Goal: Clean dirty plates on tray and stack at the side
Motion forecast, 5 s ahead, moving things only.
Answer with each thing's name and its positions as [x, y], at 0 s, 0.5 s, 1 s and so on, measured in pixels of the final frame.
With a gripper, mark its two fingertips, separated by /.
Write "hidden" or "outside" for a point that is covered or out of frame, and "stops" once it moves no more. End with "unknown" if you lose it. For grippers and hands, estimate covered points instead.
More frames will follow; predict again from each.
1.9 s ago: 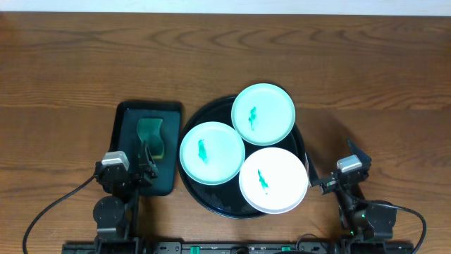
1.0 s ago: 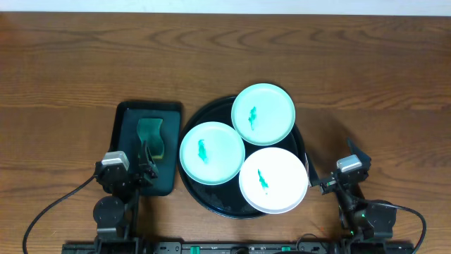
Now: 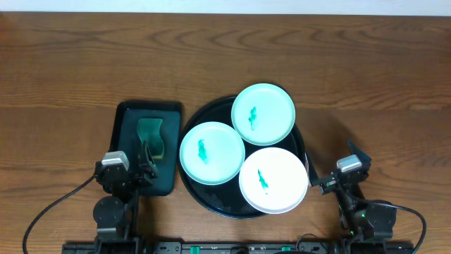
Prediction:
robot's left gripper: [115, 147]/[144, 143] [115, 147]/[144, 143] [115, 147]/[144, 143] [115, 147]/[144, 143] [115, 147]/[144, 143] [117, 146]/[146, 143] [123, 145]/[151, 140] [112, 125]/[141, 116] [131, 151]/[158, 141] [132, 160]/[160, 150] [132, 156]/[160, 146]
robot's right gripper: [307, 152]/[344, 140] [307, 152]/[344, 140] [307, 152]/[344, 140] [307, 152]/[344, 140] [307, 152]/[344, 140] [307, 152]/[344, 140] [307, 152]/[344, 140] [307, 152]/[344, 140] [307, 152]/[344, 140] [300, 156]/[335, 139] [287, 153]/[313, 132]

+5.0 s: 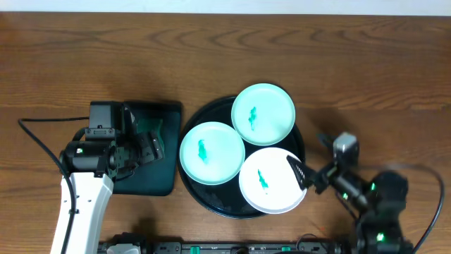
robot's left gripper: [132, 156]/[160, 146] [132, 155]/[160, 145] [132, 155]/[160, 145] [132, 155]/[160, 145] [132, 155]/[160, 145] [132, 157]/[160, 147] [135, 154]/[152, 148] [139, 143]/[155, 137] [144, 140]/[158, 135] [151, 133]/[153, 133] [149, 136]/[150, 135]
robot's right gripper: [287, 153]/[313, 132] [261, 132]/[278, 126] [247, 146]/[275, 136] [238, 138]/[263, 134] [225, 144]/[245, 143] [233, 150]/[244, 150] [240, 150]/[241, 150] stops

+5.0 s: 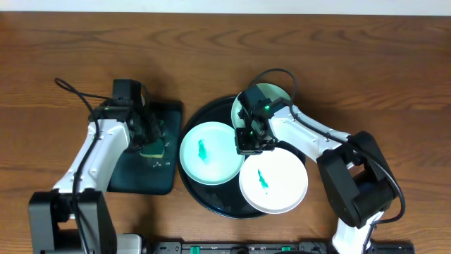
green and yellow sponge: [151, 138] [151, 143] [145, 137] [139, 125] [157, 131] [182, 140] [199, 147] [213, 149] [223, 151] [221, 156] [212, 157]
robot's left gripper: [149, 136]/[150, 135] [148, 144]/[149, 143] [139, 134]/[141, 134] [134, 121]/[136, 120] [141, 141]/[143, 140] [180, 140]/[182, 139] [197, 146]/[199, 146] [218, 145]/[219, 145] [232, 151]/[233, 151] [226, 158]/[227, 158] [199, 158]/[201, 158]

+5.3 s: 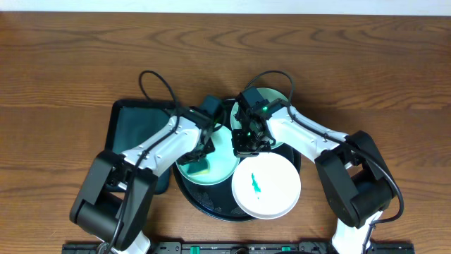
green and yellow sponge: [199, 155] [212, 152] [221, 149] [213, 150] [176, 160] [158, 165] [152, 162] [145, 159] stops
mint green plate: [207, 154] [210, 150] [212, 148] [212, 151] [211, 153] [208, 151] [214, 151] [220, 152] [223, 143] [226, 133] [229, 124]
white plate: [266, 186] [265, 187] [265, 188] [270, 183] [273, 180] stops
robot's left gripper: [187, 156]/[189, 155] [198, 144]/[200, 143] [226, 148]/[227, 148] [213, 142]/[214, 142] [167, 163]/[169, 163] [154, 160]/[156, 159] [141, 156]/[143, 155] stops
robot's right gripper: [238, 155]/[238, 155] [239, 154]/[239, 154] [241, 153]/[241, 153] [241, 153]/[241, 153] [239, 149]/[239, 149] [238, 145]/[238, 145] [282, 158]/[282, 158] [256, 151]/[256, 151] [249, 116]/[249, 116] [255, 117]/[255, 117] [250, 115]/[250, 115]

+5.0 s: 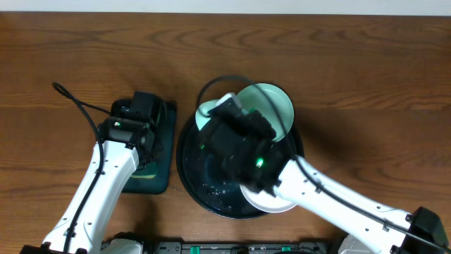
mint green plate: [229, 124] [231, 122] [232, 130] [224, 150] [272, 133] [319, 116] [356, 103] [350, 106] stops
robot's right gripper: [250, 115]/[250, 115] [246, 117]/[246, 117] [243, 121]/[243, 121] [243, 138]/[243, 138] [276, 105]/[276, 105] [372, 99]/[372, 99] [379, 125]/[379, 125] [382, 108]/[389, 117] [322, 151]/[332, 156] [305, 183]/[314, 187] [290, 172]/[300, 174]

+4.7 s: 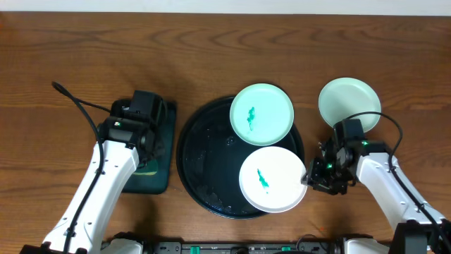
green and yellow sponge: [147, 156] [147, 155] [147, 154] [147, 154] [160, 150] [194, 158] [195, 157] [213, 162] [226, 166] [219, 170] [200, 172]
white plate: [273, 179] [263, 177] [258, 183] [235, 169] [221, 170] [230, 174] [224, 176] [222, 176] [220, 176] stops
round black tray: [240, 157] [233, 155] [230, 154] [230, 153] stops
dark rectangular water tray: [140, 146] [135, 145] [133, 145] stops
robot's left gripper: [140, 151]/[141, 151] [140, 150]/[142, 150] [140, 150]/[142, 150] [140, 149]/[142, 149] [156, 147]/[158, 146] [192, 151]/[194, 151] [192, 151]/[194, 151] [207, 166]/[209, 166] [229, 164]/[230, 163] [207, 171]/[208, 170] [208, 168]/[209, 168]
robot's right gripper: [302, 182]/[312, 186] [289, 173]/[293, 174] [287, 180]/[287, 180] [264, 162]/[264, 162] [248, 163]/[248, 163] [258, 166]/[258, 166] [252, 168]/[252, 168] [249, 166]/[249, 166] stops

